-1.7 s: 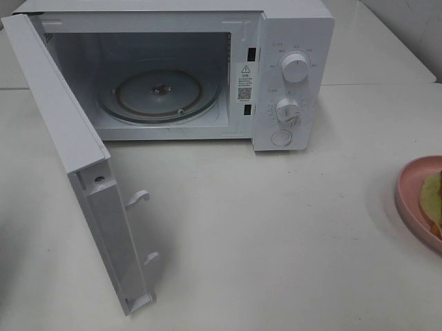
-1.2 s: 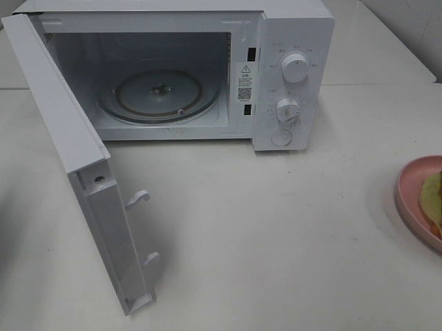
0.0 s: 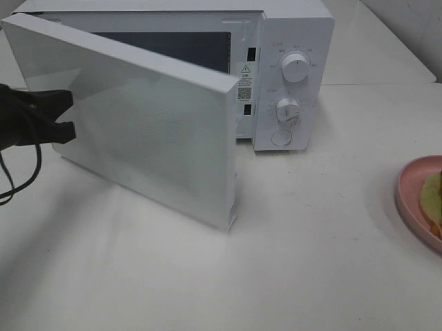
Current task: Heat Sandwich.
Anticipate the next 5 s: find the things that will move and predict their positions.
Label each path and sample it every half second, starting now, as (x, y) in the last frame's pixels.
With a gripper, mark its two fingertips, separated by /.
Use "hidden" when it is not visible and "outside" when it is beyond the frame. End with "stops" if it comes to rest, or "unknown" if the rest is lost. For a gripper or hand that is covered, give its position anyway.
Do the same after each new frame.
white microwave door: (131, 117) (137, 102) (143, 87) stops
left gripper: (71, 99)/(75, 131) (116, 88)/(123, 119) (161, 78)/(170, 107) (197, 73)/(210, 100) (229, 69)/(245, 97) (233, 70)/(249, 98) (222, 78)/(238, 102) (195, 108)/(208, 129) (168, 139)/(178, 156) (112, 168)/(112, 190) (54, 190)/(51, 228)

